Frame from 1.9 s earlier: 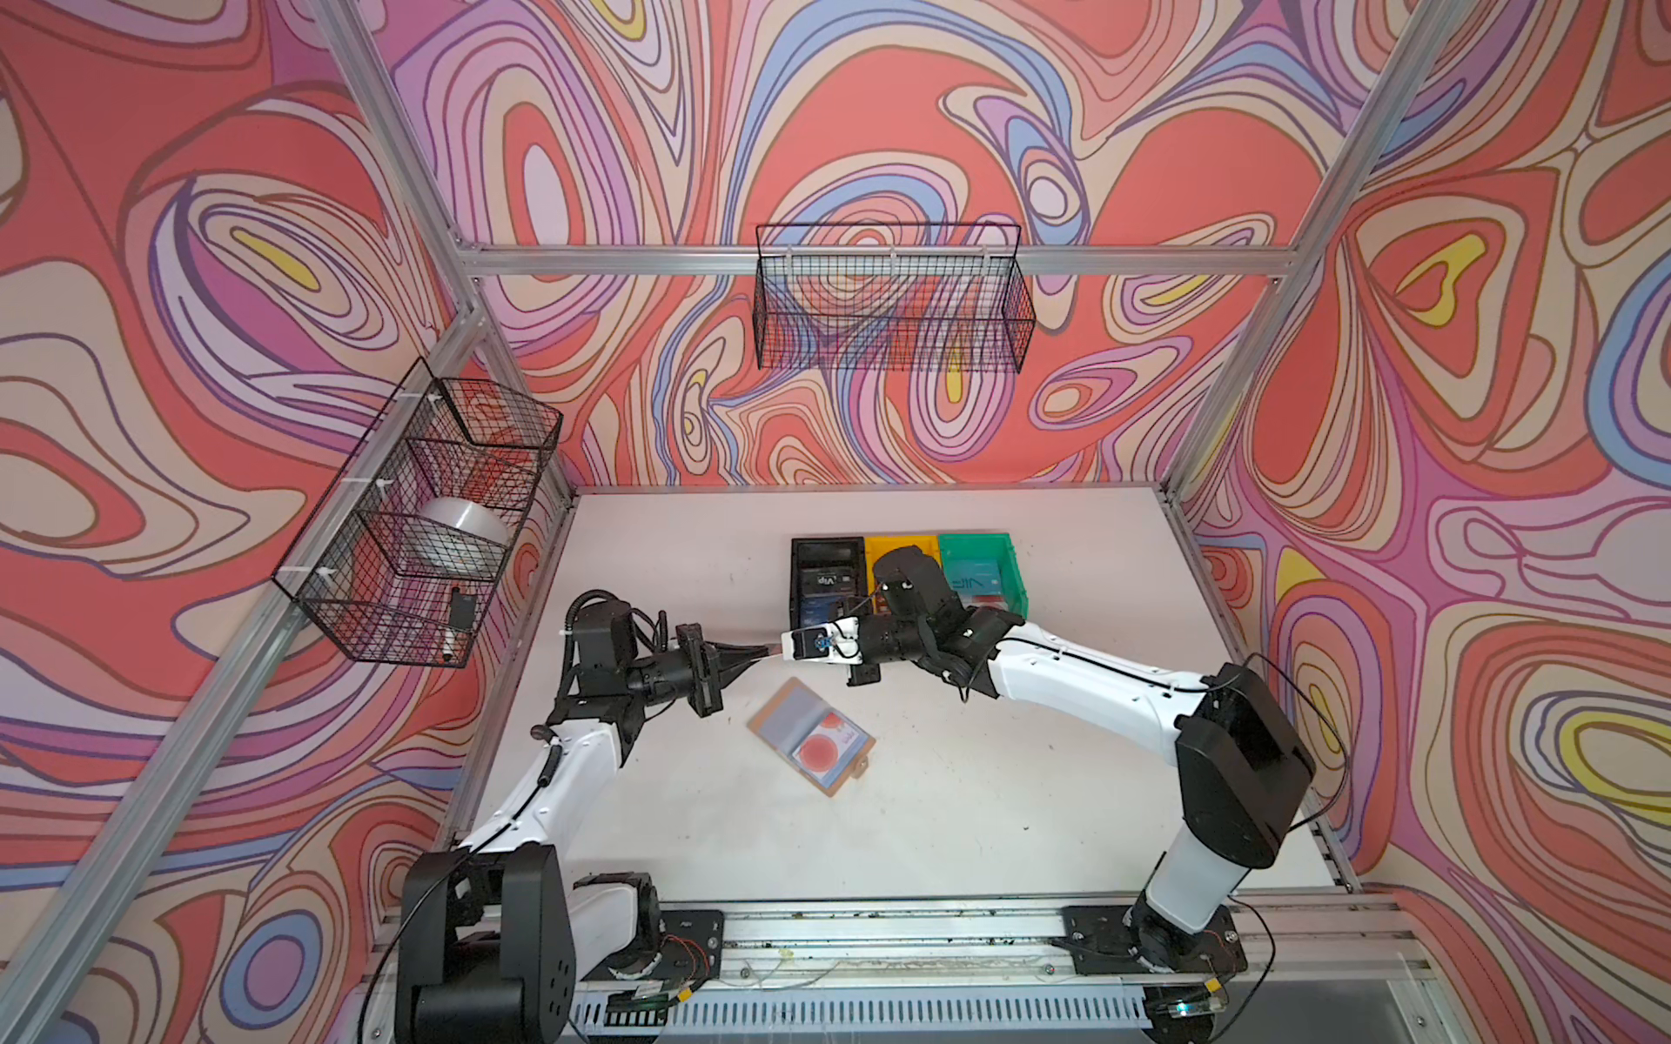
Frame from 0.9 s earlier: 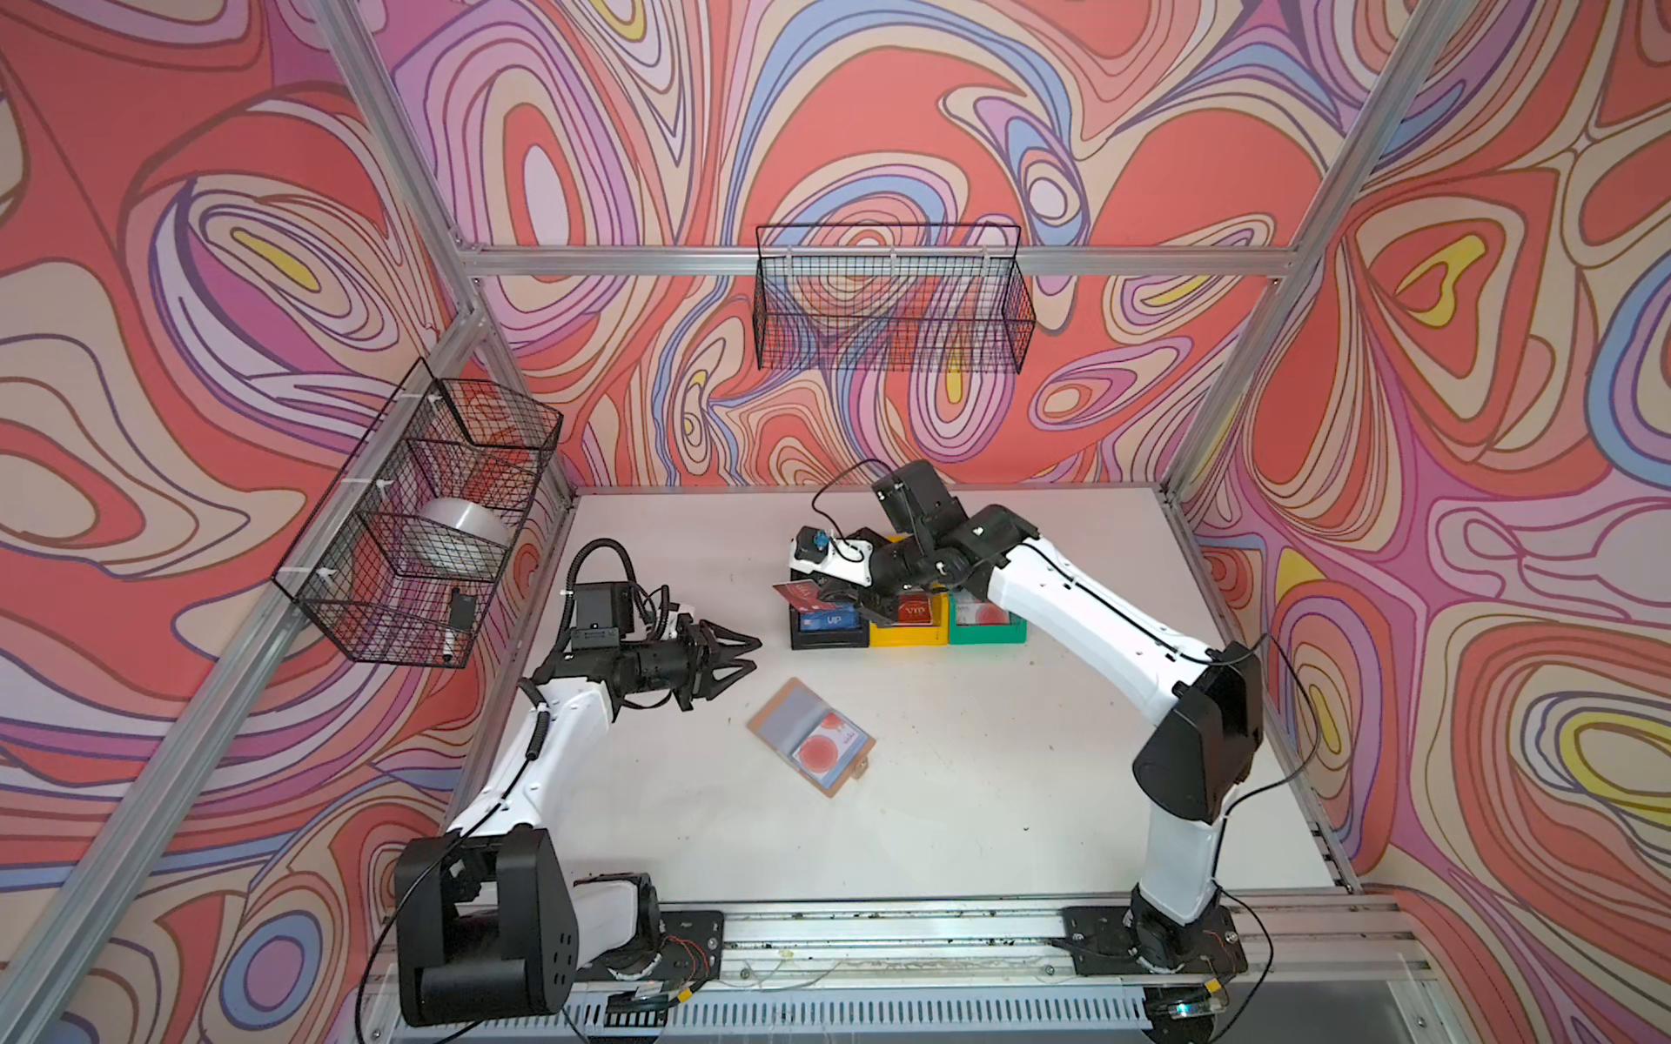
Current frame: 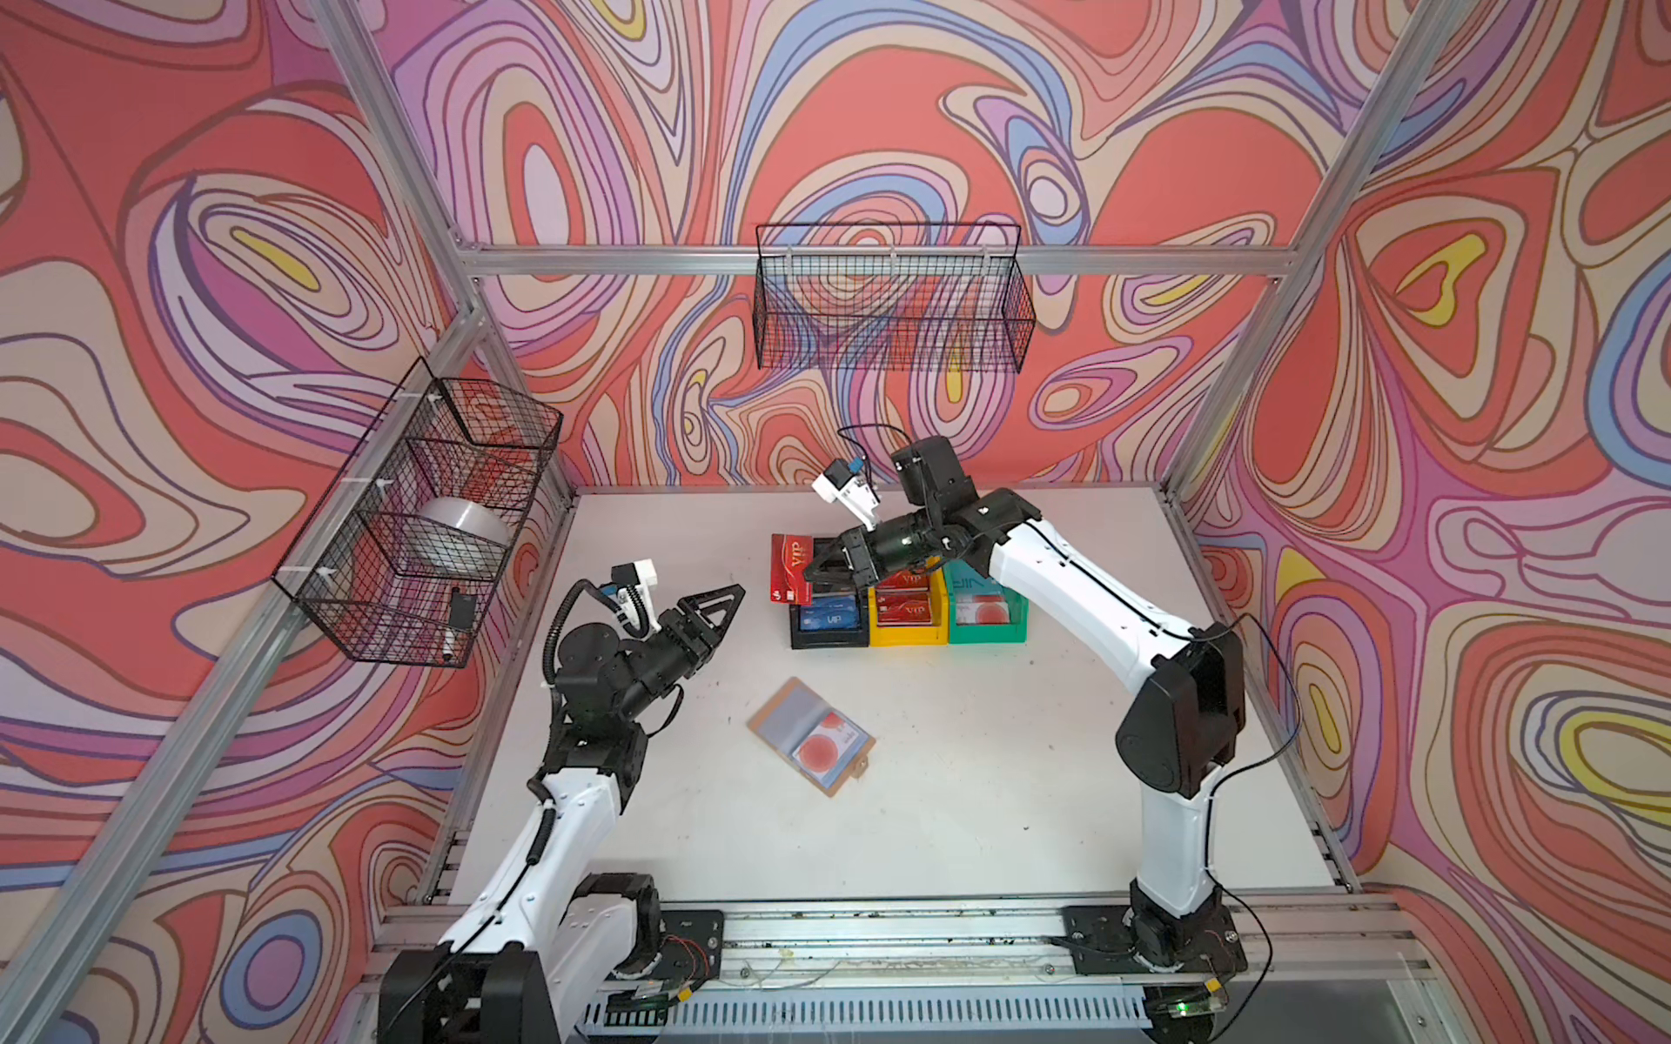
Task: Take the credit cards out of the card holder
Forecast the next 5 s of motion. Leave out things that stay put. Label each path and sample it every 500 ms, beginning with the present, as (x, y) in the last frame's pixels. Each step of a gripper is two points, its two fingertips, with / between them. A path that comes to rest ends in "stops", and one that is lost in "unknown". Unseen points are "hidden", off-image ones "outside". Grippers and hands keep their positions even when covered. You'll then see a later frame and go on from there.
red credit card: (791, 566) (776, 549) (769, 543) (763, 553) (761, 563) (785, 551) (814, 573) (832, 600) (840, 609) stops
robot's left gripper: (735, 603)/(742, 591) (759, 593)/(766, 585) (760, 578)/(765, 572) (761, 575)/(764, 571) (766, 575)/(766, 575) (779, 565)/(779, 565) (809, 591)/(809, 591) (825, 612)/(825, 612) (836, 613)/(836, 613) (838, 616)/(838, 616) (810, 613)/(817, 605)
robot's right gripper: (806, 574)/(806, 574) (790, 559)/(790, 559) (784, 552)/(785, 552) (772, 567)/(773, 567) (775, 575)/(777, 575) (840, 546)/(848, 540) (869, 568)/(875, 557) (860, 569)/(865, 560) (854, 578)/(857, 573) (853, 586)/(853, 586) (856, 605)/(856, 605)

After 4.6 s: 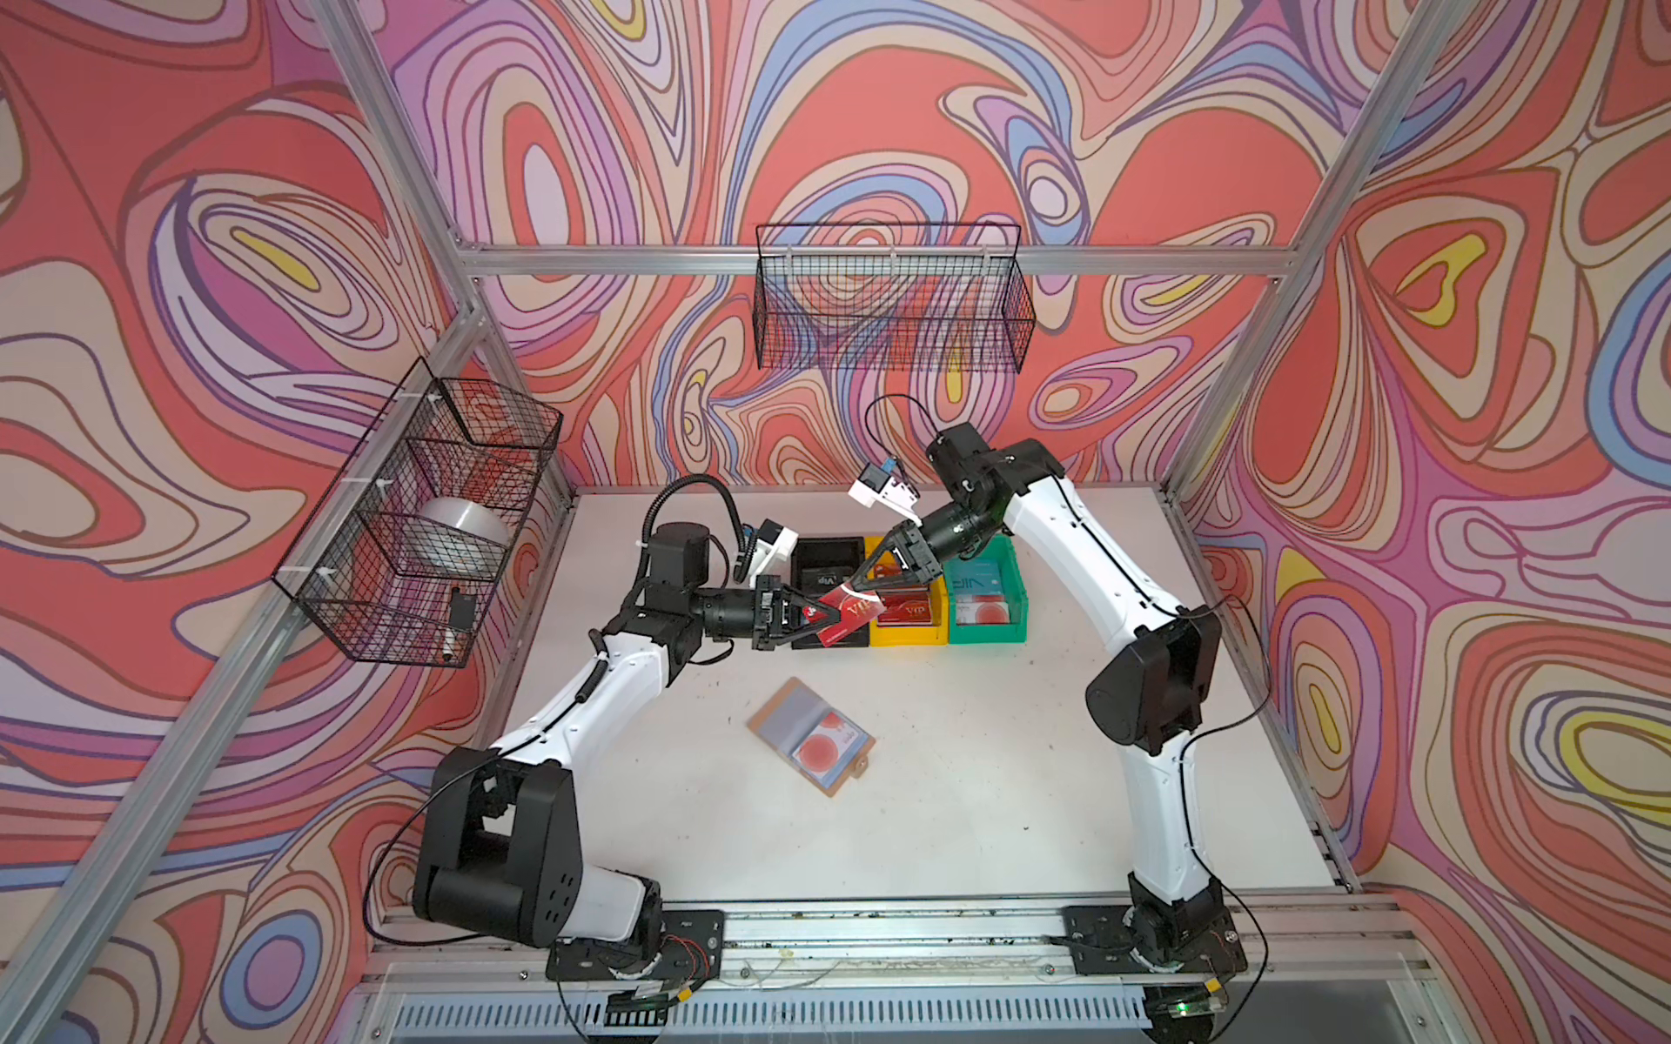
red credit card: (846, 613) (850, 618) (885, 587) (901, 586) (903, 597) stops
robot's left gripper: (838, 617)/(838, 617) (795, 612)/(803, 603) (768, 619)/(778, 610) (765, 627)/(774, 618) (765, 631)/(774, 621) (765, 631)/(775, 621) (766, 631)/(775, 621) (766, 631)/(775, 622) (767, 633)/(775, 624) (766, 644)/(775, 634) (762, 682)/(772, 671)
robot's right gripper: (854, 588)/(854, 587) (858, 605)/(858, 605) (889, 560)/(890, 560) (919, 575)/(920, 575) (908, 582)/(909, 582) (896, 584)/(897, 584) (902, 594)/(903, 594) (906, 599)/(915, 598) (910, 607)/(926, 604) (907, 614)/(922, 610) (848, 754)/(858, 747)

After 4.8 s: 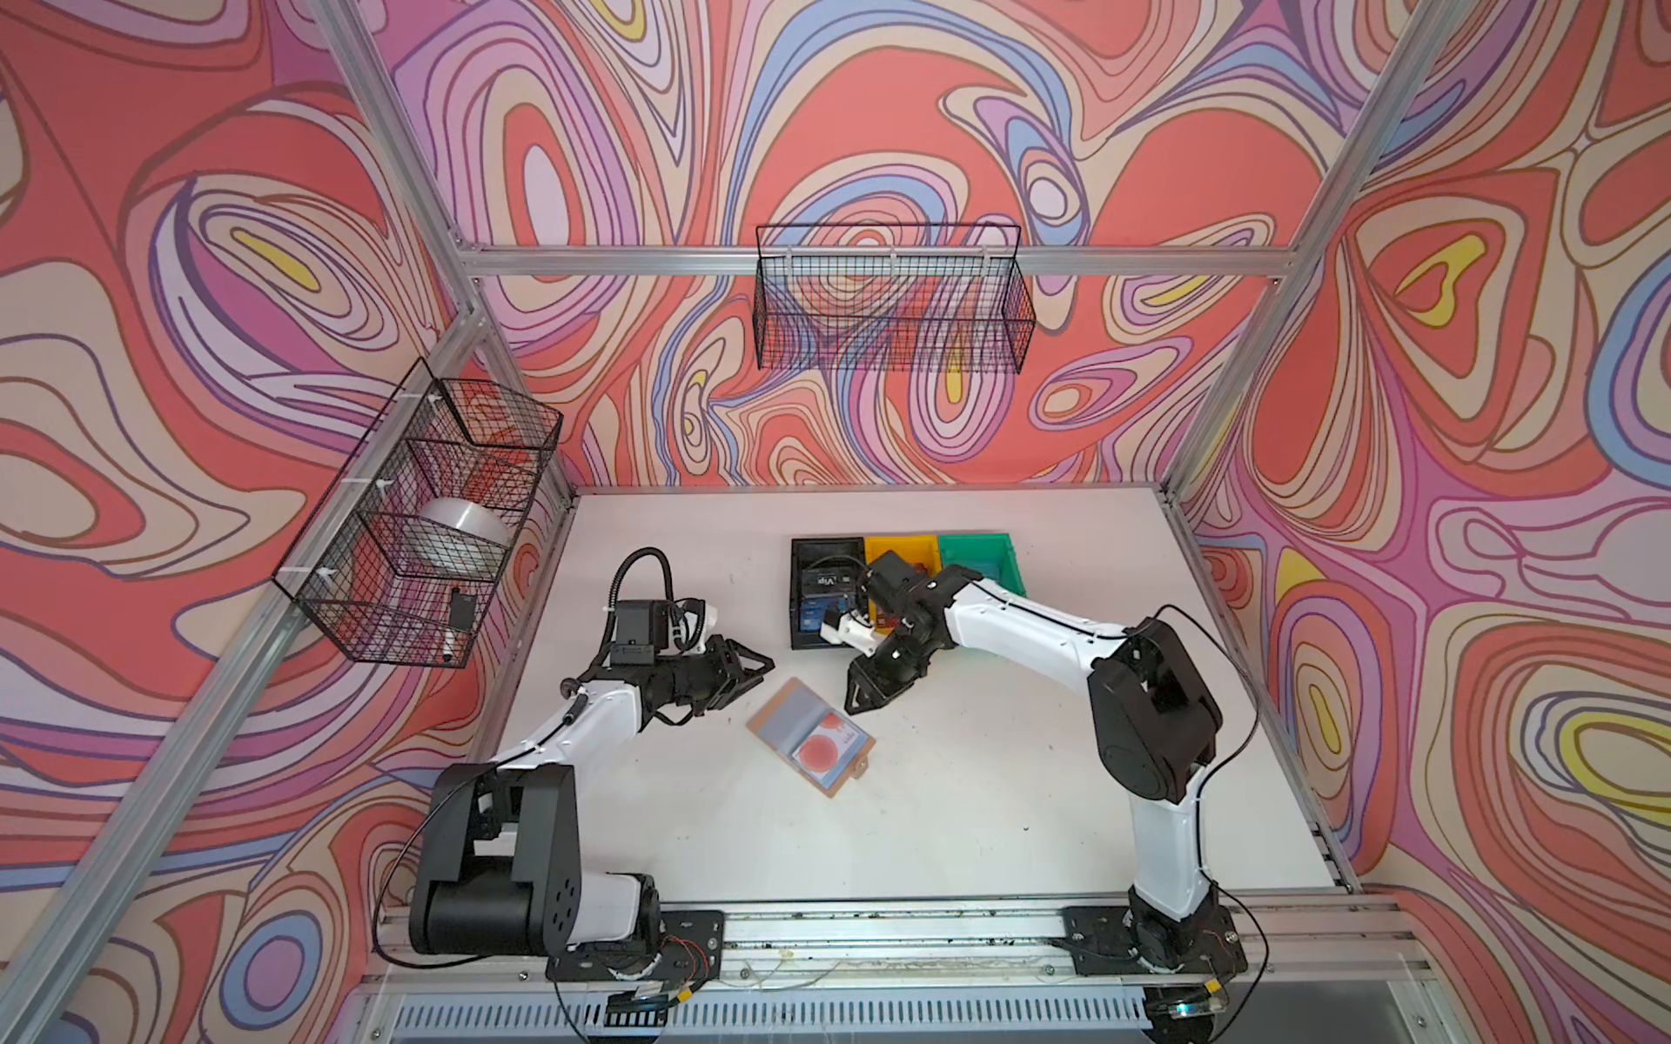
robot's left gripper: (763, 675)/(772, 664) (775, 692)/(786, 681) (778, 708)/(788, 697) (777, 720)/(787, 709) (777, 730)/(787, 719) (778, 726)/(787, 715) (784, 714)/(793, 703) (788, 720)/(795, 710) stops
robot's right gripper: (850, 708)/(861, 701) (852, 774)/(860, 767) (865, 782)/(874, 774) (865, 736)/(875, 728) (856, 724)/(867, 716) (854, 705)/(864, 696) (841, 712)/(847, 708) (842, 725)/(846, 723) stops

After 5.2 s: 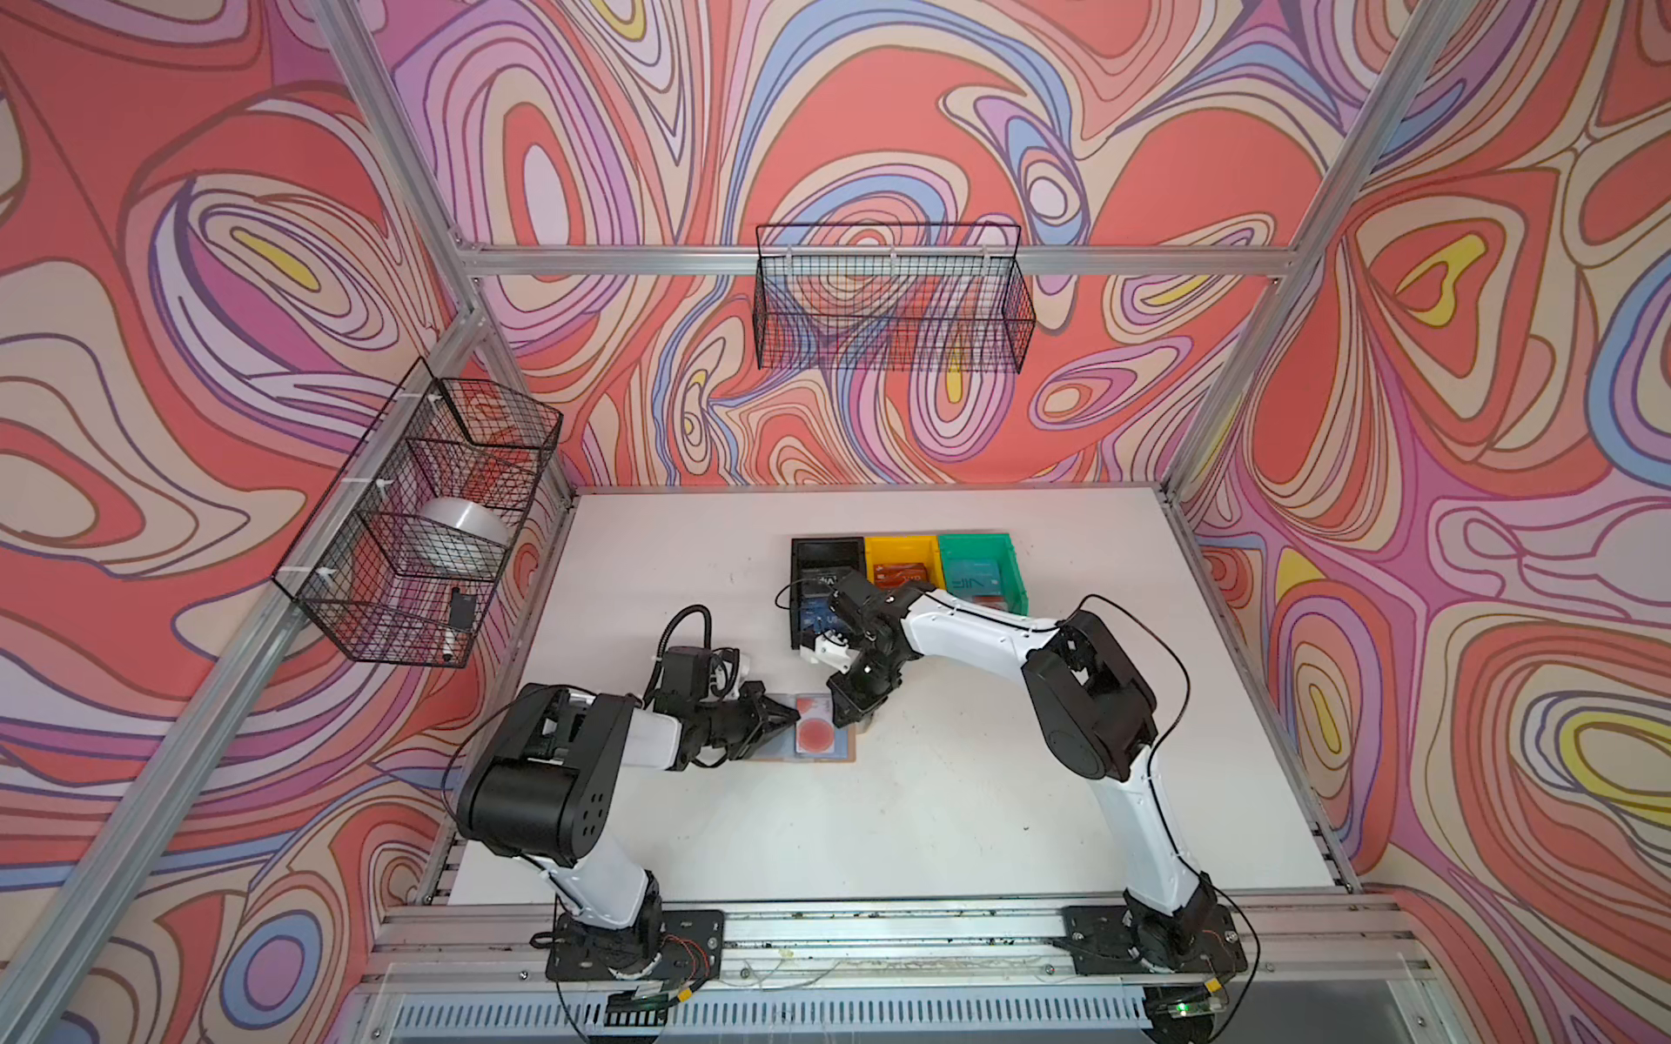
white card with red circle: (815, 728) (809, 729) (786, 729) (770, 710) (785, 676) (792, 658) (793, 653) (794, 654) (796, 650) (802, 641) (850, 617)
robot's left gripper: (799, 718)/(799, 718) (792, 721)/(792, 721) (766, 721)/(766, 721) (749, 699)/(749, 699) (766, 669)/(766, 669) (778, 648)/(778, 648) (777, 648)/(777, 648) (777, 654)/(777, 654) (779, 658)/(779, 658) (798, 676)/(798, 676) (802, 692)/(802, 692)
robot's right gripper: (837, 724)/(841, 721) (835, 724)/(839, 721) (834, 725)/(838, 722) (834, 699)/(844, 690) (832, 669)/(845, 665) (816, 667)/(827, 665) (808, 660)/(811, 660) (807, 660)/(807, 661) (808, 655)/(809, 655) (810, 643)/(810, 643) (863, 623)/(863, 623)

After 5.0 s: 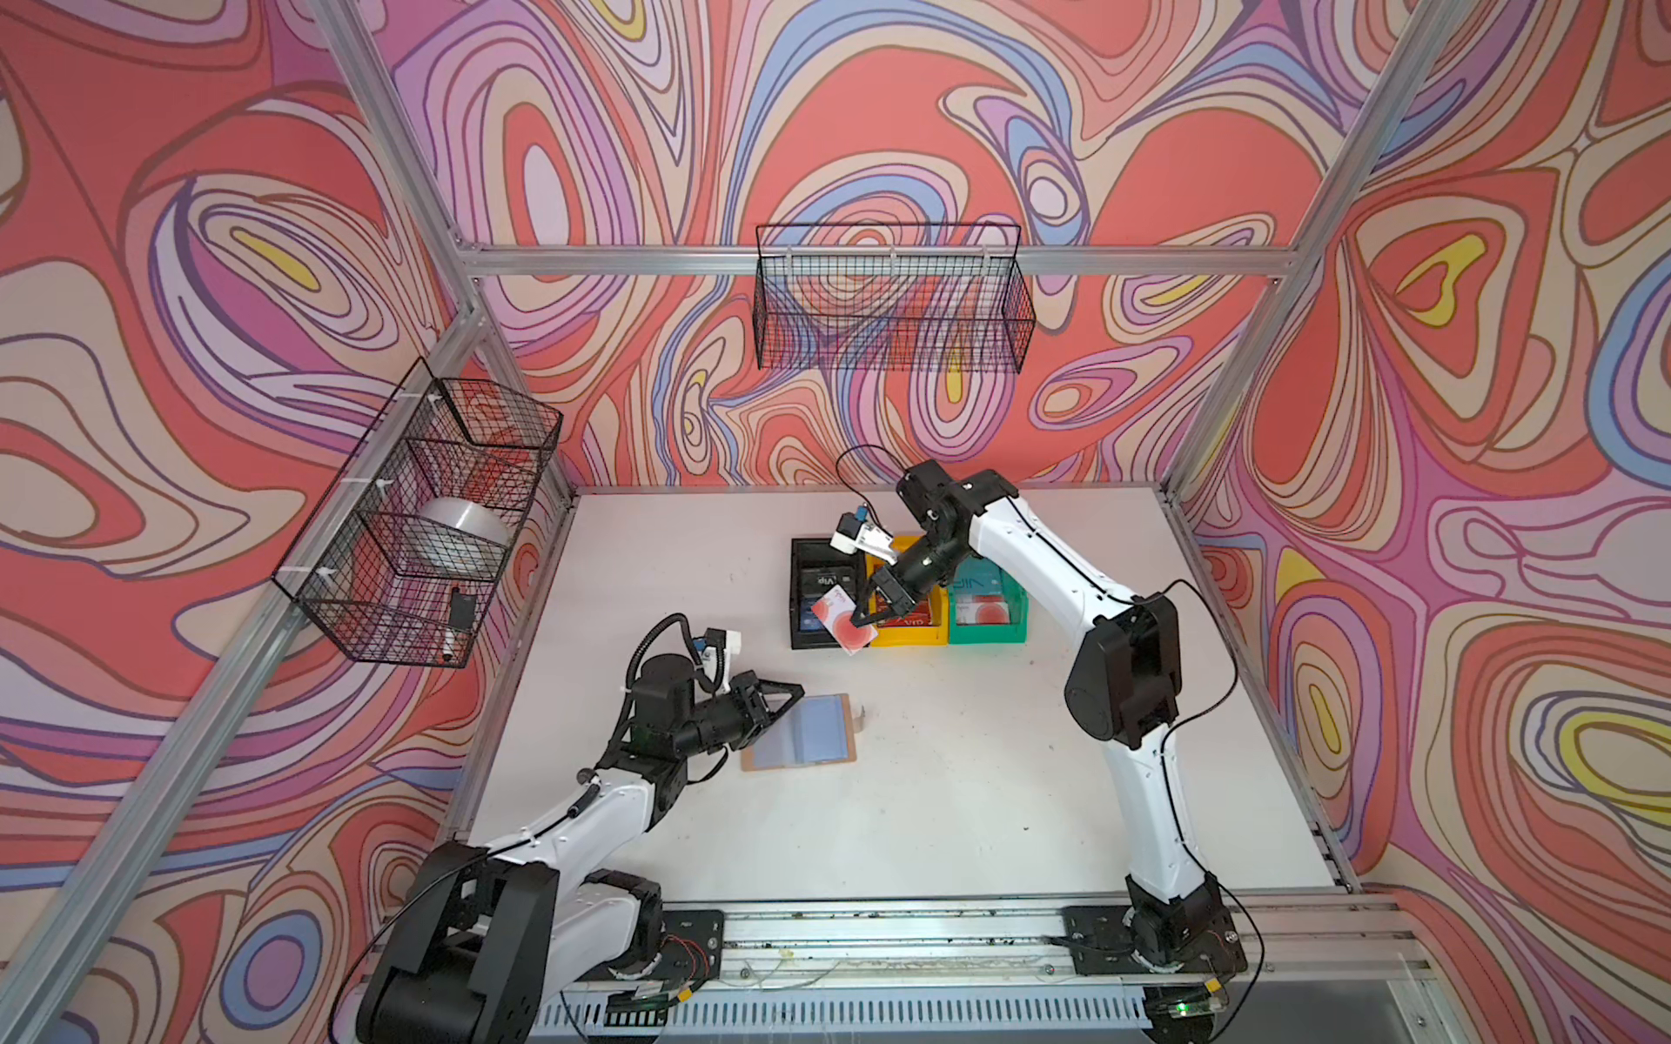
white card with red circle: (843, 619) (950, 600) (997, 592) (992, 600) (989, 603) stops
robot's left gripper: (802, 692)/(802, 692) (804, 684)/(804, 684) (804, 688)/(804, 688) (799, 686)/(799, 686) (796, 684)/(796, 684) (794, 684)/(794, 684) (790, 687)/(790, 687) (788, 692)/(788, 692) (782, 689)/(782, 689) (754, 671)/(761, 667) (702, 663)/(728, 651)
robot's right gripper: (856, 623)/(856, 622) (960, 599)/(960, 599) (1011, 589)/(1011, 589) (1001, 595)/(1001, 594) (999, 596)/(999, 595) (996, 608)/(996, 608) (996, 615)/(995, 612) (992, 608)/(991, 603) (990, 612)/(988, 575) (981, 588)/(1005, 534) (975, 581)/(1029, 555)

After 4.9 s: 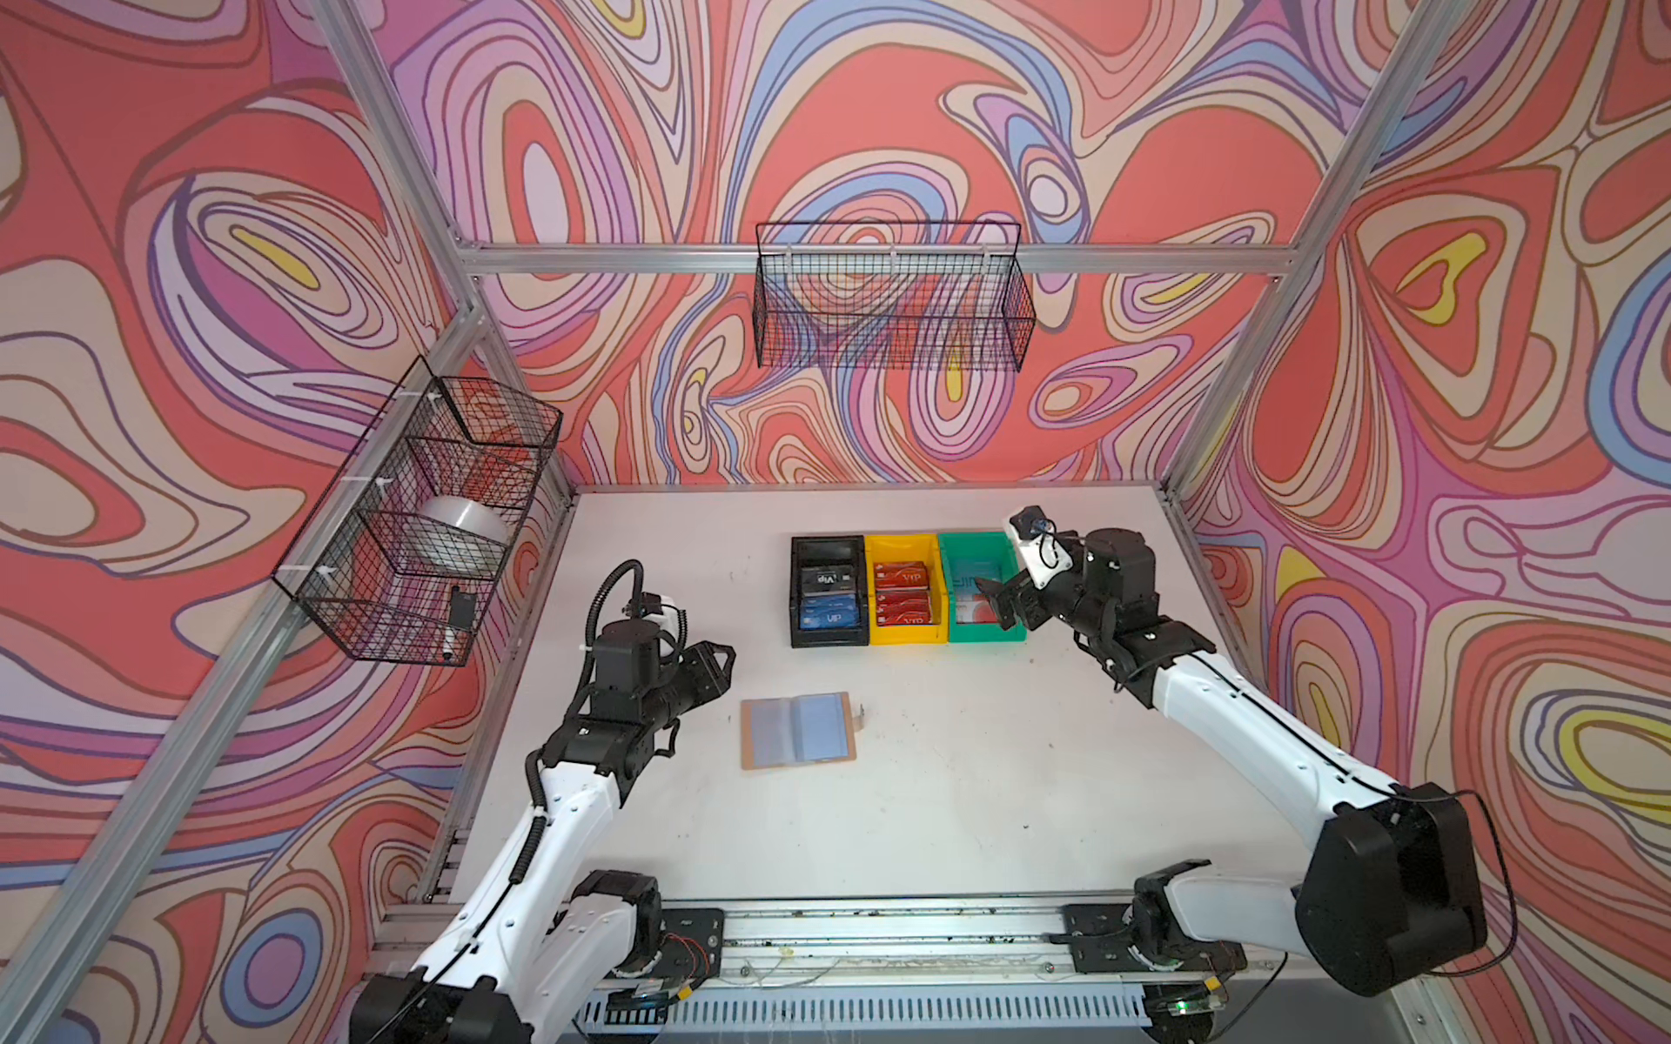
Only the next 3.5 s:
robot's left gripper: (712, 662)/(732, 652) (660, 660)/(701, 645) (619, 670)/(685, 657) (611, 672)/(674, 661) (636, 649)/(695, 643) (639, 631)/(699, 625) stops
robot's right gripper: (978, 580)/(1030, 543) (996, 592)/(1057, 580) (1033, 616)/(1096, 611) (1042, 601)/(1105, 600) stops

